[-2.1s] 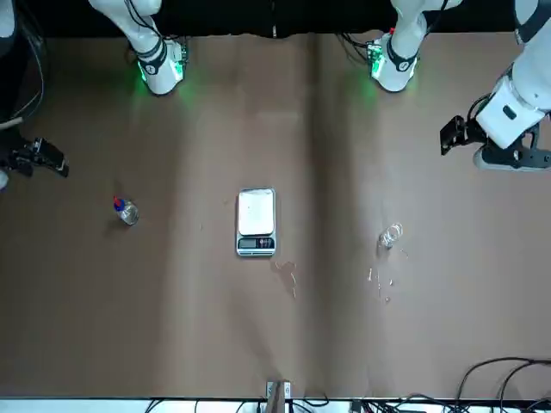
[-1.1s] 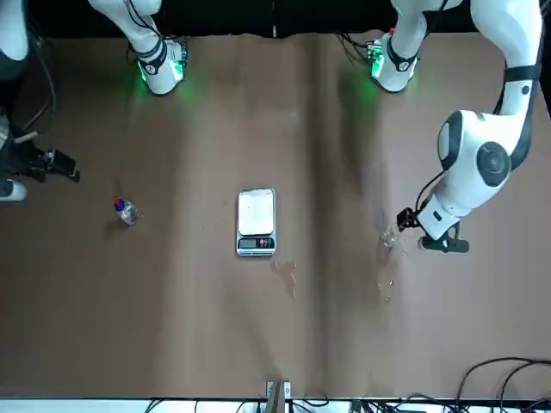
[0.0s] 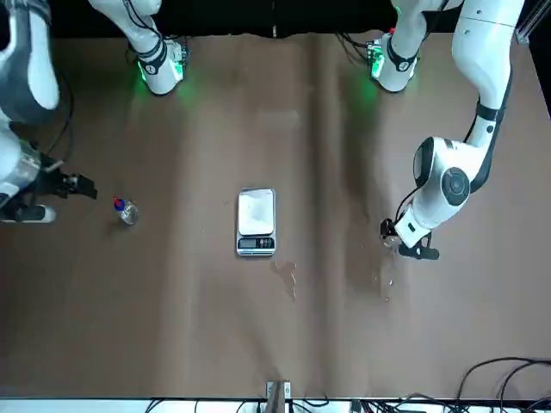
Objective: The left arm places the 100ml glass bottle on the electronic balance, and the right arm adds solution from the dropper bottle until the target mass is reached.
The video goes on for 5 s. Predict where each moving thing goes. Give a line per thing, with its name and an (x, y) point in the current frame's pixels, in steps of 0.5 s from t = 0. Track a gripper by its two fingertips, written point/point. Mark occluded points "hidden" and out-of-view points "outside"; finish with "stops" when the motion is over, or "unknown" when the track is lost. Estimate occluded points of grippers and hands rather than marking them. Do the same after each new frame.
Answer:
clear glass bottle: (391, 236) (392, 236) (393, 236) hidden hidden hidden (266, 204) (265, 204) (262, 203) stops
left gripper: (95, 199)/(97, 192) (108, 202)/(111, 195) (114, 201)/(118, 195) (116, 202)/(120, 196) (117, 203)/(121, 198) (117, 203)/(121, 198) (117, 203)/(120, 198) stops
right gripper: (386, 240)/(382, 229) (388, 239)/(384, 230) (389, 238)/(385, 230) (369, 231)/(366, 222) (335, 218)/(332, 209) (295, 206)/(291, 198) (273, 202)/(267, 194) (267, 201)/(260, 194) (265, 201)/(258, 194) (263, 201)/(256, 194) (278, 208)/(271, 200)

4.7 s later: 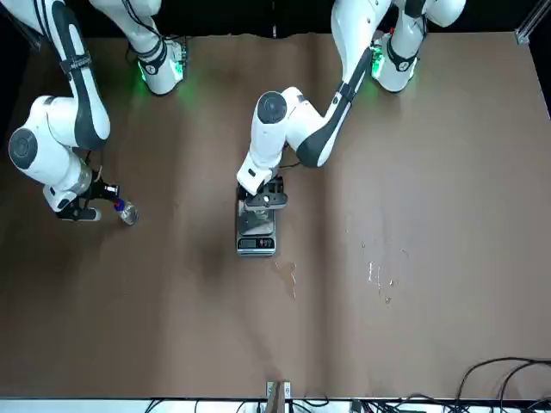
dropper with red bulb: (122, 206) (117, 204) (112, 202) (107, 200) (99, 198) (96, 199) (113, 198) (140, 192) (173, 184) (208, 177) (237, 176)
left gripper: (116, 202)/(120, 198) (111, 200)/(114, 196) (106, 199)/(109, 194) (100, 196)/(103, 192) (91, 195)/(95, 190) (88, 196)/(92, 191) (105, 194)/(108, 190) (133, 188)/(136, 183) (166, 179)/(169, 175) (202, 172)/(206, 168) (230, 170)/(235, 167)
right gripper: (263, 201)/(256, 194) (285, 212)/(278, 203) (307, 222)/(301, 212) (334, 230)/(329, 219) (375, 222)/(370, 209) (401, 200)/(397, 187) (420, 190)/(417, 176) (442, 182)/(440, 170) (456, 178)/(454, 166) (464, 170)/(463, 158) (470, 164)/(468, 152)

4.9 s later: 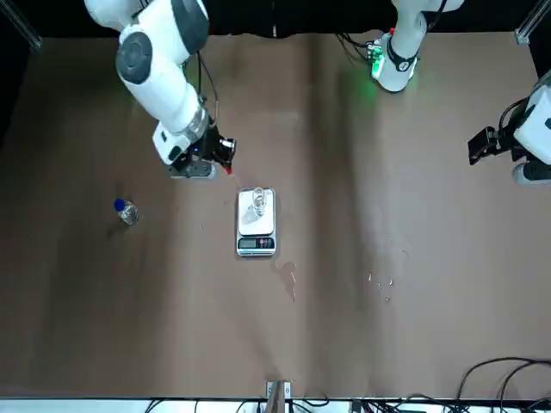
dropper with red bulb: (233, 176) (247, 176) (252, 181) (254, 182) (255, 183) (255, 184) (253, 187) (251, 186) (217, 187) (149, 194) (104, 194)
left gripper: (226, 170)/(231, 167) (240, 170)/(245, 166) (245, 174)/(251, 170) (247, 176)/(252, 172) (248, 177)/(253, 174) (248, 178)/(253, 175) (246, 181)/(251, 177) (245, 180)/(249, 176) (208, 178)/(212, 175) (142, 187)/(146, 183) (95, 188)/(99, 184)
right gripper: (471, 165)/(469, 153) (467, 162)/(465, 150) (465, 161)/(463, 149) (463, 158)/(461, 146) (461, 157)/(460, 145) (461, 154)/(460, 143) (461, 153)/(460, 142) (463, 154)/(461, 143) (464, 154)/(462, 143) (468, 154)/(466, 142) (479, 154)/(477, 143)

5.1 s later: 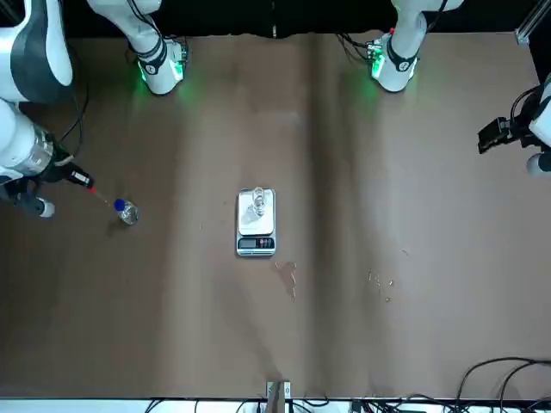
dropper with red bulb: (98, 194) (100, 196) (102, 197) (105, 198) (109, 197) (110, 199) stops
left gripper: (89, 188)/(93, 184) (91, 190)/(95, 186) (93, 192)/(97, 187) (96, 193)/(100, 188) (100, 192)/(104, 188) (102, 194)/(106, 190) stops

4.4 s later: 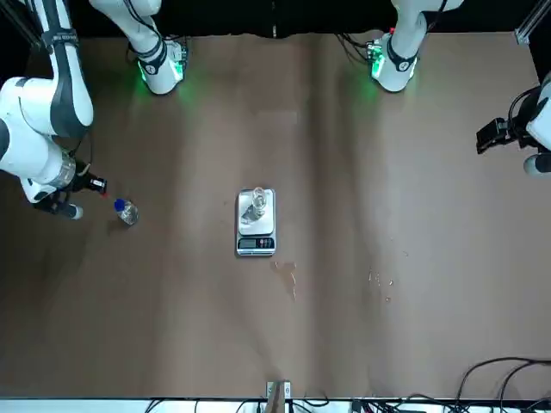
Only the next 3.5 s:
dropper with red bulb: (111, 200) (113, 200) (114, 201) (116, 202) (117, 204) stops
left gripper: (102, 194)/(107, 190) (104, 196)/(108, 191) (105, 197)/(110, 193) (107, 197)/(111, 193) (103, 188)/(107, 182) (99, 179)/(103, 172) (94, 166)/(97, 158) (85, 146)/(89, 138)
right gripper: (479, 154)/(477, 143) (479, 154)/(477, 143) (479, 155)/(477, 143) (479, 155)/(477, 144) (479, 156)/(477, 145) (479, 157)/(477, 146) (480, 153)/(478, 142) (483, 139)/(480, 127)

